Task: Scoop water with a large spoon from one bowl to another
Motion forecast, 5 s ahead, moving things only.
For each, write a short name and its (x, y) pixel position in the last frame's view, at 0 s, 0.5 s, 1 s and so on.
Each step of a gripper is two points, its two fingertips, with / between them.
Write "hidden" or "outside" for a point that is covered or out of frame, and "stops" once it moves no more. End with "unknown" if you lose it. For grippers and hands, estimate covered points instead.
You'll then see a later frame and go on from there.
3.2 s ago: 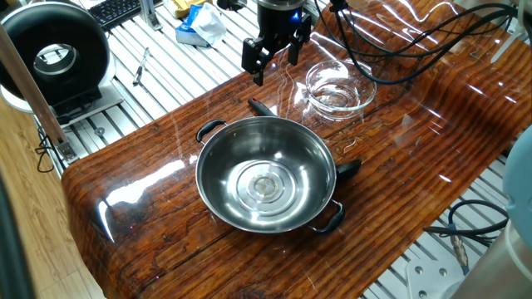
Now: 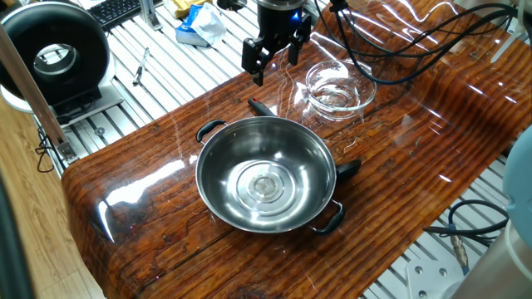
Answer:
gripper: (257, 82)/(289, 65) (257, 82)/(289, 65) (257, 82)/(289, 65) (271, 77)/(272, 77) (263, 74)/(263, 74) (264, 75)/(264, 74) (267, 80)/(267, 80) (269, 88)/(269, 88) (269, 92)/(269, 92) stops

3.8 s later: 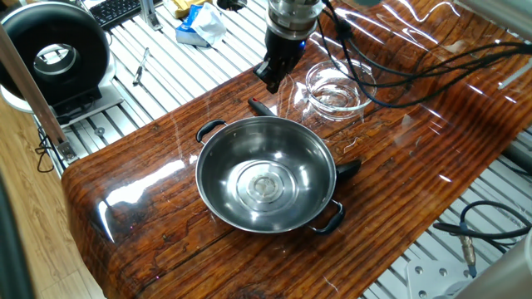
gripper: (269, 90)/(270, 90) (268, 92)/(269, 92) (269, 92)/(269, 92) (270, 93)/(270, 92) (280, 98)/(280, 98) (291, 98)/(292, 97) (288, 98)/(290, 97) (278, 104)/(285, 99) (270, 112)/(279, 105) (275, 111)/(275, 111) (276, 112)/(277, 112)

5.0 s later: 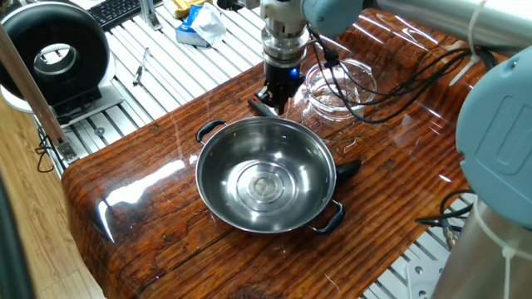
black ladle: (307, 141) (307, 141) (307, 141) (307, 141) (307, 141) (307, 141) (307, 141) (307, 141) (312, 140) (313, 139) (321, 131)
gripper: (277, 112)/(277, 112) (275, 110)/(284, 105) (272, 106)/(282, 100) (260, 110)/(272, 102) (256, 111)/(268, 103) (256, 112)/(267, 104) (257, 113)/(267, 106) (257, 115)/(267, 108) (261, 114)/(266, 110) (266, 111)/(267, 110) (274, 101)/(274, 101)

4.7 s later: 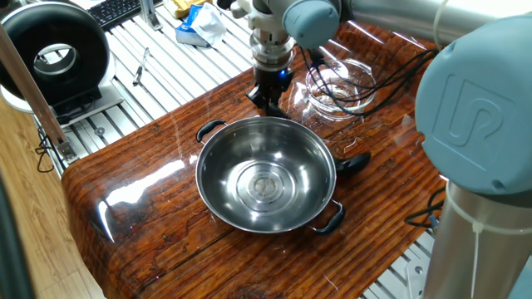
black ladle: (315, 137) (325, 126) (334, 115) (336, 114) (335, 118) (332, 115) (328, 112) (328, 114) (320, 119) (318, 119) (316, 118)
gripper: (268, 109)/(269, 108) (276, 98)/(276, 98) (281, 91)/(282, 91) (282, 88)/(283, 88) (281, 90)/(281, 90) (277, 91)/(277, 91) (269, 86)/(269, 86) (271, 89)/(272, 89) (263, 90)/(264, 90) (260, 91)/(260, 91) (253, 88)/(253, 87)

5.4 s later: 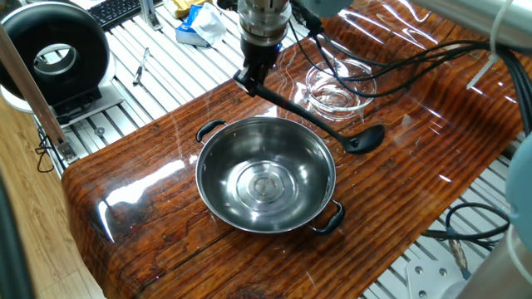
black ladle: (314, 117) (316, 125) (311, 141) (307, 142) (300, 139) (299, 141) (297, 143) (284, 144) (264, 146) (248, 149) (228, 153)
gripper: (253, 90)/(253, 90) (252, 93)/(252, 93) (245, 107)/(245, 107) (239, 109)/(240, 109) (228, 106)/(228, 105) (233, 109)/(233, 109) (217, 111)/(217, 110) (201, 115)/(201, 115) (182, 124)/(183, 124) (168, 131)/(168, 131) (157, 134)/(157, 134)

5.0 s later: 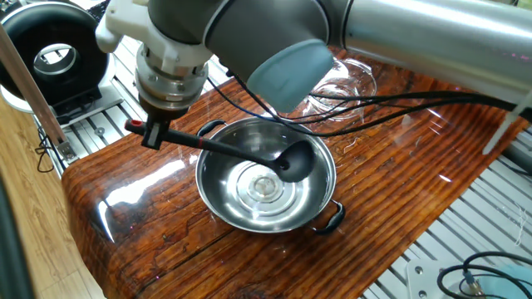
black ladle: (228, 153) (219, 148) (216, 145) (212, 147) (208, 150) (206, 150) (207, 150) (206, 154) (203, 163) (206, 165) (208, 166)
gripper: (157, 134)/(157, 134) (149, 130)/(149, 129) (148, 126)/(149, 126) (146, 128)/(147, 128) (144, 129)/(144, 129) (141, 127)/(141, 127) (142, 126)/(143, 125) (142, 126)/(142, 125) (140, 132)/(140, 132) (144, 136)/(145, 136) (145, 137)/(145, 136)

